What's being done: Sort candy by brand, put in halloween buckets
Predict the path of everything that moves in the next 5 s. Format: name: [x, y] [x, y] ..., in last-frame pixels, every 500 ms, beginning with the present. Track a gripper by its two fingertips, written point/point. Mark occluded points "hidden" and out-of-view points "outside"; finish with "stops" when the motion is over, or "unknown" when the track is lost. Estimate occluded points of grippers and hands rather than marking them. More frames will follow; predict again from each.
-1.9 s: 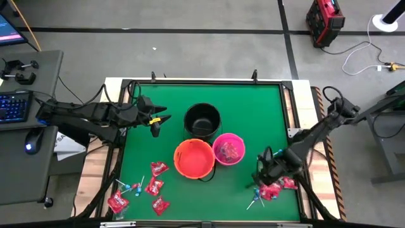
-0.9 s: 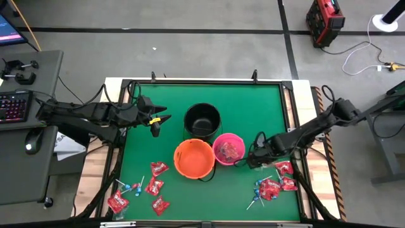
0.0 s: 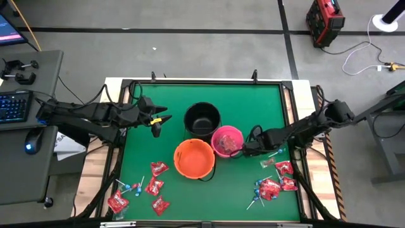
robot's left gripper: [168, 109]/[172, 115] [168, 109]/[172, 115] [168, 109]/[172, 115] [168, 109]/[172, 115] [171, 124]/[173, 129] [175, 134]/[177, 140] [176, 145]/[177, 151] [163, 131]/[164, 137] [166, 136]/[166, 142] [167, 137]/[168, 143] [166, 134]/[167, 141]
robot's right gripper: [255, 150]/[258, 149] [259, 146]/[259, 146] [232, 141]/[233, 140] [251, 149]/[258, 143] [273, 166]/[278, 159] [272, 165]/[275, 157] [273, 161]/[273, 159] [260, 149]/[260, 149] [266, 150]/[273, 149] [267, 151]/[273, 151] [263, 142]/[263, 142]

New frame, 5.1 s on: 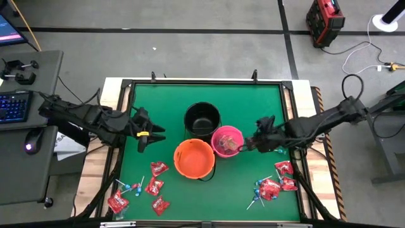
clear-wrapped candy: hidden hidden hidden hidden hidden hidden hidden hidden [141, 177] [199, 148] [214, 146]
blue lollipop: [125, 185] [125, 185] [125, 185] hidden hidden hidden hidden hidden [128, 198] stops
robot's left gripper: [165, 131]/[166, 137] [165, 136]/[165, 141] [148, 169]/[151, 174] [117, 184]/[122, 190] [120, 187]/[124, 193] [120, 185]/[123, 189] [118, 185]/[121, 190] [123, 191]/[123, 191] [135, 179]/[135, 179] [197, 147]/[197, 147] [222, 140]/[222, 141]
robot's right gripper: [252, 137]/[252, 137] [226, 141]/[228, 140] [231, 137]/[238, 132] [233, 135]/[240, 130] [233, 134]/[240, 129] [233, 132]/[240, 127] [233, 132]/[240, 127] [233, 132]/[240, 127] [233, 133]/[240, 128] [231, 120]/[237, 115] [231, 117]/[238, 113]

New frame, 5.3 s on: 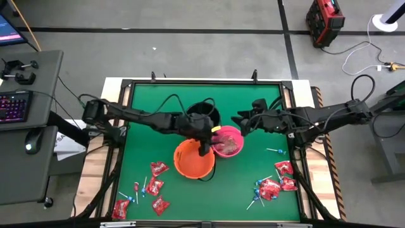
red candy packet: [289, 184] [289, 184] [289, 184] [288, 183] [284, 178] [281, 174] stops
robot's left gripper: [217, 136]/[219, 143] [186, 127]/[188, 135] [173, 119]/[177, 126] [174, 120]/[178, 127] [174, 120]/[178, 127] [175, 124]/[178, 132] stops
robot's right gripper: [232, 117]/[238, 113] [256, 161]/[262, 156] [283, 182]/[291, 179] [293, 186]/[293, 186] [276, 172]/[276, 172] [274, 165]/[274, 165] [279, 165]/[279, 165] [269, 165]/[271, 164] [267, 166]/[274, 164] [271, 163]/[272, 163] [270, 136]/[270, 136]

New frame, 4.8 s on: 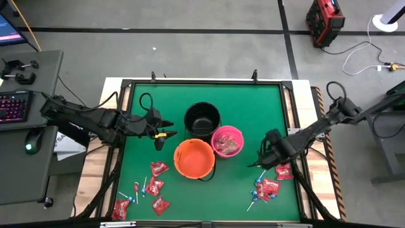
red candy packet: [120, 210] [120, 210] [120, 210] [120, 210] [120, 210] [120, 210] [120, 210] [121, 203] [123, 197] [123, 197] hidden
robot's left gripper: [174, 125]/[177, 132] [174, 125]/[177, 132] [174, 127]/[177, 134] [165, 153]/[168, 159] [148, 178]/[152, 183] [136, 190]/[140, 195] [129, 220]/[131, 225] [120, 197]/[122, 203] [124, 203]/[126, 209] [123, 207]/[126, 213] [120, 211]/[124, 216]
robot's right gripper: [274, 148]/[275, 148] [241, 134]/[241, 134] [227, 138]/[231, 136] [227, 132]/[233, 126] [228, 126]/[234, 121] stops

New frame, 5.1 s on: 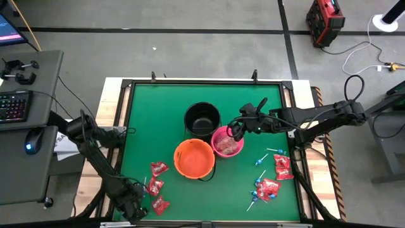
clear-wrapped candy: [123, 216] [124, 216] hidden [166, 171] [206, 148] [226, 141] [227, 144] stops
robot's left gripper: [121, 211]/[125, 216] [122, 211]/[127, 216] [129, 212]/[129, 213] [156, 183]/[156, 183] [207, 143]/[207, 143] [224, 136]/[224, 139] [214, 135]/[214, 144] [183, 119]/[186, 126] stops
robot's right gripper: [228, 125]/[235, 120] [228, 125]/[235, 120] [228, 125]/[235, 120] [228, 125]/[234, 120] [222, 114]/[226, 109] [223, 110]/[228, 104] [228, 117]/[233, 111] [256, 169]/[264, 166] [267, 184]/[276, 182] [268, 187]/[276, 185] [269, 173]/[270, 173]

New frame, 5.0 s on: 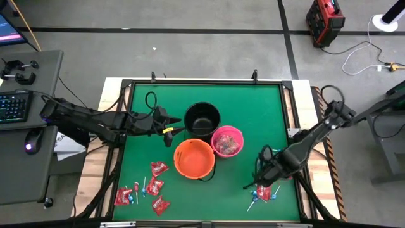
red candy packet: hidden [220, 161] [198, 160] [194, 160] [192, 160] stops
red candy packet: [159, 168] [159, 168] [159, 168] [159, 168] [159, 168] [160, 167] [166, 164] [182, 157] [189, 163] [197, 168] [198, 169]
robot's left gripper: [182, 121]/[185, 128] [182, 123]/[185, 130] [182, 121]/[184, 129] [168, 148]/[170, 156] [157, 161]/[158, 170] [160, 162]/[161, 170] [160, 161]/[160, 162] [179, 155]/[179, 156] [187, 151]/[187, 160] [168, 120]/[172, 129] [169, 121]/[174, 130]
robot's right gripper: [269, 173]/[270, 173] [213, 160]/[213, 160] [197, 162]/[199, 158] [222, 146]/[225, 135] [248, 135]/[255, 127] [247, 142]/[254, 134] [246, 142]/[254, 134] [245, 139]/[253, 132] [251, 145]/[259, 138] [277, 162]/[287, 158] [274, 159]/[282, 158]

